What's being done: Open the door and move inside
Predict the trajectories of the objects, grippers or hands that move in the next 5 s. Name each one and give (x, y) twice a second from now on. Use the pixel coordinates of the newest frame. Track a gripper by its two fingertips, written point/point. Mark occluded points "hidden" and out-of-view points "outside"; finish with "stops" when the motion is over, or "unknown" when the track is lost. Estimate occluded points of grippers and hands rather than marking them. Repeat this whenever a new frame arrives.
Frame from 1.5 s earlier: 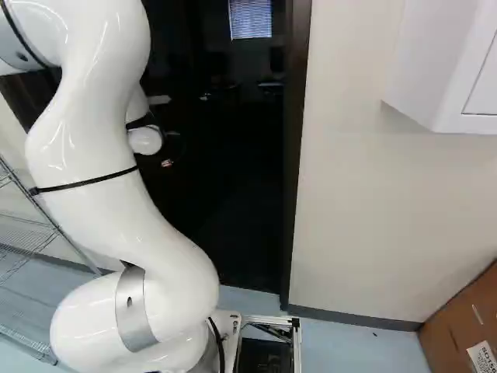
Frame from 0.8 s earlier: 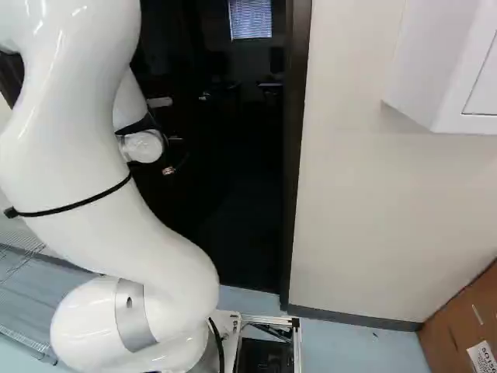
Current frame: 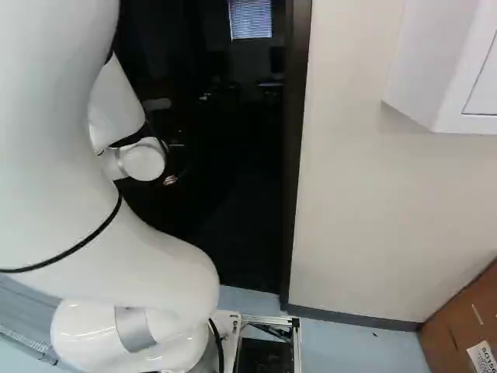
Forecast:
dark brown door: (130, 132) (130, 133) (130, 133) (129, 135) (126, 139) (123, 144) (119, 150) (117, 155) stops

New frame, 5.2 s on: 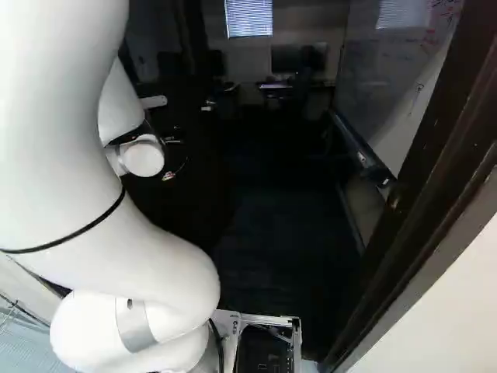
dark brown door: (114, 157) (109, 153) (104, 148) (101, 146) (99, 144) stops
robot's right gripper: (140, 137)/(176, 129) (132, 135)/(168, 127) (123, 134)/(158, 126) (116, 134)/(152, 126) (118, 134)/(153, 126) (128, 134)/(163, 126) (140, 133)/(175, 126) (152, 133)/(186, 126) (164, 132)/(198, 127) (176, 132)/(209, 127) (190, 135)/(223, 131)

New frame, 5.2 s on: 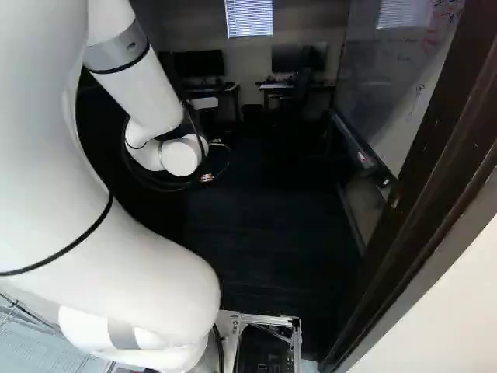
dark brown door: (97, 142) (97, 142) (97, 142) (95, 146) (92, 149) (90, 152) (80, 170) (71, 187) (59, 211) (49, 239) (41, 268)
robot's right gripper: (196, 137)/(229, 133) (209, 136)/(241, 134) (216, 137)/(248, 135) stops

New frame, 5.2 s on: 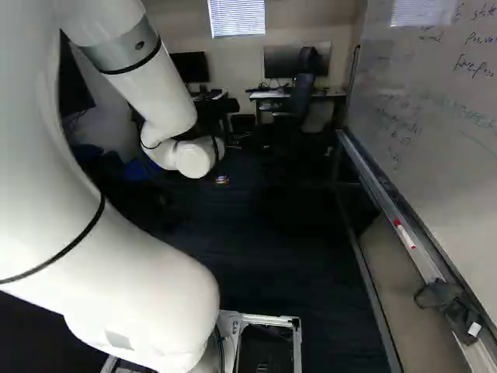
dark brown door: (37, 280) (33, 307) (30, 328) (27, 343) (24, 355) (23, 360) stops
robot's right gripper: (216, 137)/(249, 135) (216, 137)/(249, 135) (216, 137)/(249, 135) (216, 137)/(249, 135) (216, 137)/(249, 135) (216, 136)/(249, 134) (216, 136)/(249, 134) (216, 140)/(249, 139) (215, 152)/(248, 151) (214, 166)/(248, 166) (213, 173)/(248, 174)

